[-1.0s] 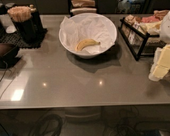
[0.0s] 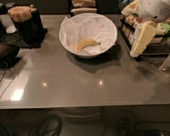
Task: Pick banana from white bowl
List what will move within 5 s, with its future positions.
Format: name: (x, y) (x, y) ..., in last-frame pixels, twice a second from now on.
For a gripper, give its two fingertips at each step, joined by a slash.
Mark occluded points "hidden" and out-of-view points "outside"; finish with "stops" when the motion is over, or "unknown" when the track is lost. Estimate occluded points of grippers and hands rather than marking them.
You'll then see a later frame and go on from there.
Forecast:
robot gripper: (134, 54)/(124, 12) (116, 40)/(107, 3) (110, 39)/(99, 2) (102, 38)/(92, 5) (98, 39)/(88, 9) (95, 40)/(87, 12) (92, 44)/(87, 18) (90, 46)/(85, 24) (87, 45)/(84, 30) (84, 48)/(81, 35) (83, 49)/(80, 37)

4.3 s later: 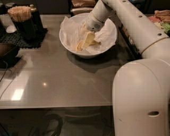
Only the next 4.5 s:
yellow banana: (87, 44) (87, 44) (86, 44) (86, 44) (86, 45) (88, 42) (91, 39) (94, 39) (96, 44) (98, 48)
robot gripper: (84, 48)/(81, 34) (83, 49)/(81, 36) (83, 49)/(80, 38) (83, 49)/(80, 40) (84, 48)/(83, 41) (87, 44)/(85, 38) (90, 41)/(88, 34) (92, 41)/(91, 33) (94, 45)/(93, 37) (97, 50)/(95, 40)

